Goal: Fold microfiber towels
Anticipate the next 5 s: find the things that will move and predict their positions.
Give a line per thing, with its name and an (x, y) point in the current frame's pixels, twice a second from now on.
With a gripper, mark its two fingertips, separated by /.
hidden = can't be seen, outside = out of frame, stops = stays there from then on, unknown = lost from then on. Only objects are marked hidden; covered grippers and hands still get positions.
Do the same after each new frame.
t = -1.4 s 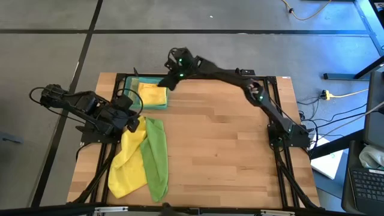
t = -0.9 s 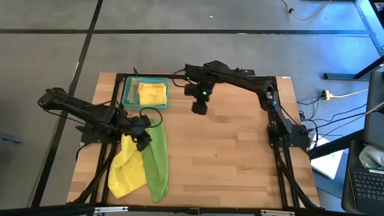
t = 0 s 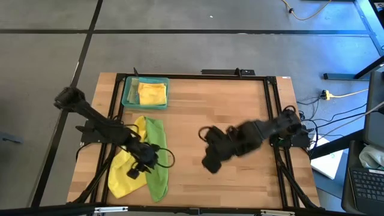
green microfiber towel: (155, 158) (155, 158) (155, 158) (161, 158) (183, 156) (185, 151) (183, 148) (181, 149) (180, 150) (179, 150) (178, 147)
robot's left gripper: (153, 169)/(151, 173) (177, 167)/(175, 170) (166, 158)/(166, 160) (171, 161)/(171, 162) (191, 149)/(191, 149) (179, 136)/(179, 136) (177, 141)/(177, 141) (176, 140)/(175, 142) (177, 137)/(177, 139) (177, 137)/(177, 139) (176, 140)/(177, 142)
robot's right gripper: (210, 153)/(214, 148) (225, 181)/(229, 175) (232, 189)/(235, 182) (230, 187)/(234, 180) (226, 181)/(230, 175) (211, 172)/(212, 165) (202, 173)/(202, 166) (198, 169)/(198, 163) (202, 162)/(200, 157) (201, 161)/(198, 156) (202, 159)/(201, 158)

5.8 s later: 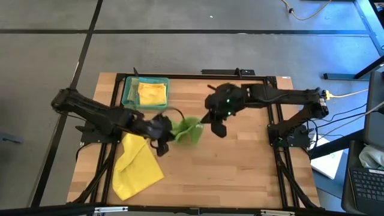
green microfiber towel: (187, 130) (195, 128) (191, 125) (186, 123) (183, 114) (182, 98) (185, 96) (184, 96) (186, 97) stops
robot's left gripper: (175, 137)/(175, 139) (179, 113)/(179, 116) (175, 92)/(177, 95) (181, 91)/(182, 94) (186, 106)/(187, 110) (177, 119)/(178, 122) (170, 112)/(173, 116) (168, 105)/(173, 111) (164, 97)/(171, 105) (171, 98)/(178, 106) (171, 98)/(178, 105)
robot's right gripper: (201, 123)/(201, 123) (196, 107)/(196, 106) (191, 98)/(191, 98) (188, 102)/(188, 102) (185, 94)/(185, 94) (184, 73)/(184, 72) (185, 67)/(185, 67) (183, 70)/(184, 70) (190, 69)/(190, 69) stops

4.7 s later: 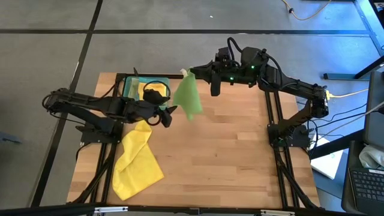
green microfiber towel: (188, 97) (188, 98) (187, 98) (183, 98) (184, 99) (188, 100) (192, 101) (195, 101) (195, 110) (195, 119) (194, 128)
robot's left gripper: (170, 98)/(177, 106) (172, 101)/(179, 108) (176, 106)/(176, 107) (170, 106)/(170, 106) (158, 104)/(158, 104) (152, 93)/(152, 93) (158, 88)/(158, 88) (167, 110)/(167, 110) (167, 152)/(167, 152) (166, 153)/(166, 153) (168, 125)/(168, 125)
robot's right gripper: (190, 69)/(190, 69) (190, 69)/(190, 68) (190, 69)/(190, 69) (193, 72)/(193, 72) (204, 79)/(204, 78) (215, 84)/(215, 83) (215, 74)/(216, 74) (226, 104)/(226, 103) (229, 150)/(229, 150) (224, 153)/(224, 153) (220, 118)/(220, 117)

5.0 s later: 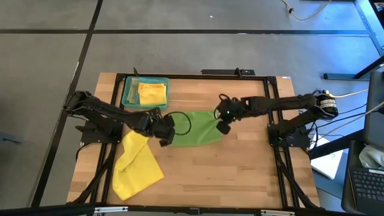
robot's left gripper: (168, 125)/(168, 125) (167, 121)/(167, 121) (169, 113)/(169, 113) (169, 113)/(169, 113) (166, 112)/(167, 114) (163, 120)/(164, 122) (171, 142)/(172, 143) (171, 132)/(173, 133) (172, 134)/(174, 135) stops
robot's right gripper: (220, 118)/(220, 117) (220, 110)/(221, 109) (222, 110)/(222, 109) (222, 109)/(223, 108) (220, 110)/(223, 107) (226, 117)/(229, 112) (231, 135)/(232, 131) (226, 130)/(228, 125) (223, 134)/(224, 129) stops

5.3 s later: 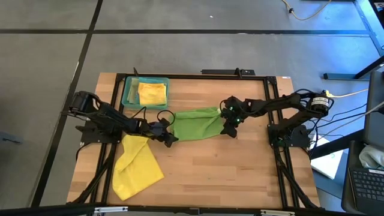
green microfiber towel: (197, 125) (197, 126) (199, 127) (201, 128) (196, 122) (195, 122) (198, 126) (199, 139) stops
robot's left gripper: (176, 137)/(178, 139) (176, 139)/(178, 141) (180, 141)/(180, 141) (170, 125)/(170, 125) (167, 117)/(167, 117) (167, 108)/(167, 108) (168, 132)/(168, 132) (169, 154)/(169, 154) (173, 139)/(173, 139) (174, 133)/(174, 133) (173, 134)/(173, 134)
robot's right gripper: (221, 134)/(222, 129) (221, 131)/(221, 130) (225, 138)/(225, 138) (230, 123)/(230, 123) (229, 121)/(229, 120) (223, 110)/(223, 110) (227, 137)/(227, 137) (231, 151)/(231, 150) (229, 141)/(229, 141) (229, 133)/(229, 133) (229, 133)/(230, 131)

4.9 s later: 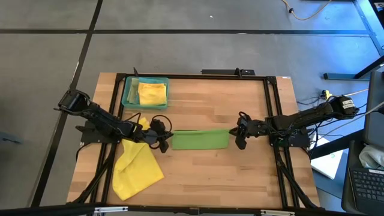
robot's left gripper: (173, 134)/(173, 134) (173, 136)/(174, 137) (169, 134)/(170, 137) (177, 133)/(178, 137) (178, 137)/(178, 141) (178, 132)/(178, 136) (177, 131)/(176, 135) (177, 132)/(176, 136) (177, 130)/(177, 134) (183, 128)/(183, 128) (179, 128)/(179, 131)
robot's right gripper: (229, 133)/(229, 131) (227, 136)/(229, 133) (224, 138)/(225, 133) (215, 146)/(215, 144) (200, 151)/(200, 149) (202, 162)/(203, 160) stops

